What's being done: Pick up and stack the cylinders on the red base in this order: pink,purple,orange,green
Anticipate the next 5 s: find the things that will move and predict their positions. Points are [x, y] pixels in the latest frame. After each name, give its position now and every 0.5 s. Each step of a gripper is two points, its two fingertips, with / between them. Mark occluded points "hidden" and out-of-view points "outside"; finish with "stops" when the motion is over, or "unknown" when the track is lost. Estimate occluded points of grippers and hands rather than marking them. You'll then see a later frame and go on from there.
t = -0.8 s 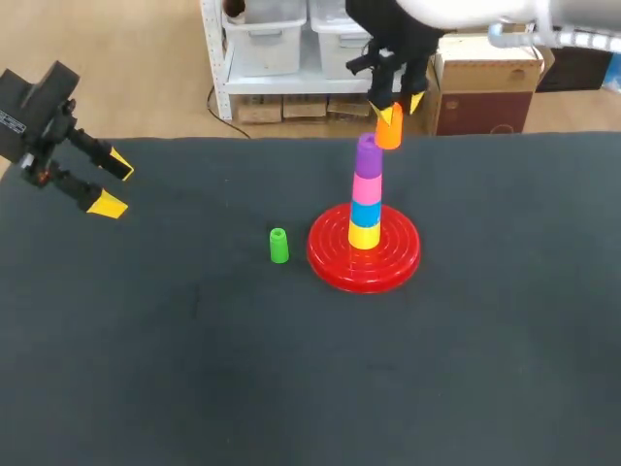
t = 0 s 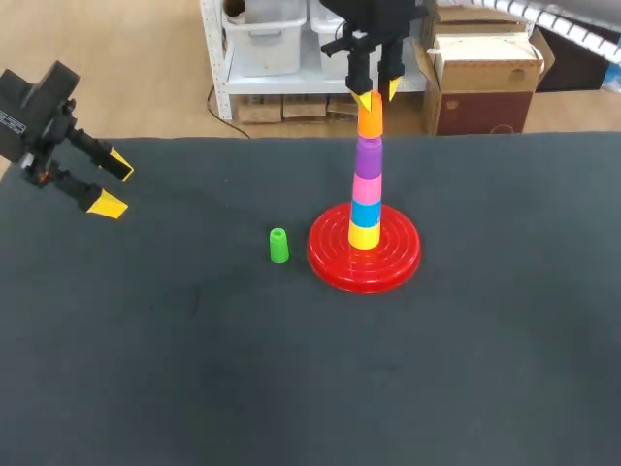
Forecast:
orange cylinder: [370, 115] [368, 117] [368, 121] [369, 124] [370, 128] hidden hidden hidden hidden hidden hidden
robot's right gripper: [368, 107]/[384, 100] [365, 109]/[381, 102] [365, 113]/[381, 106] [371, 121]/[386, 114] [362, 122]/[382, 112] [297, 140]/[337, 102] [268, 212]/[299, 175] [275, 242]/[305, 206] [277, 244]/[307, 207] [275, 239]/[305, 203] [268, 249]/[296, 215]

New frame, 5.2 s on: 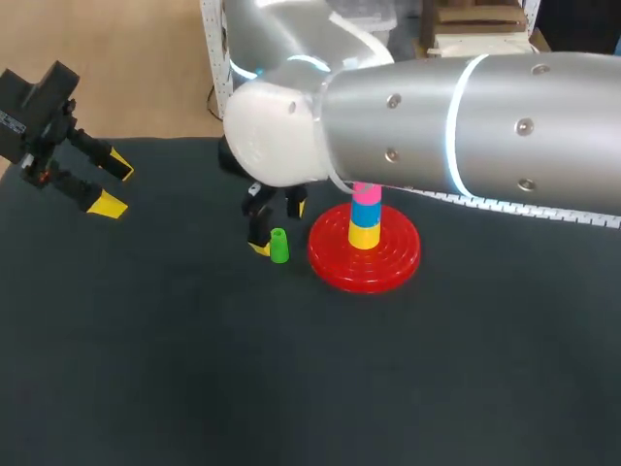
green cylinder: [278, 246] [278, 246] [278, 246] [278, 207] [278, 169] [307, 122] [376, 80] [379, 86] [381, 91] [373, 90] [373, 92]
robot's right gripper: [267, 252]/[295, 217] [269, 257]/[296, 224] [272, 247]/[290, 224] [270, 247]/[286, 226] [267, 207]/[275, 198] [293, 94]/[302, 84] [370, 66]/[381, 57] [377, 75]/[388, 66] [379, 80]/[389, 71] [370, 80]/[379, 72] [365, 81]/[375, 72]

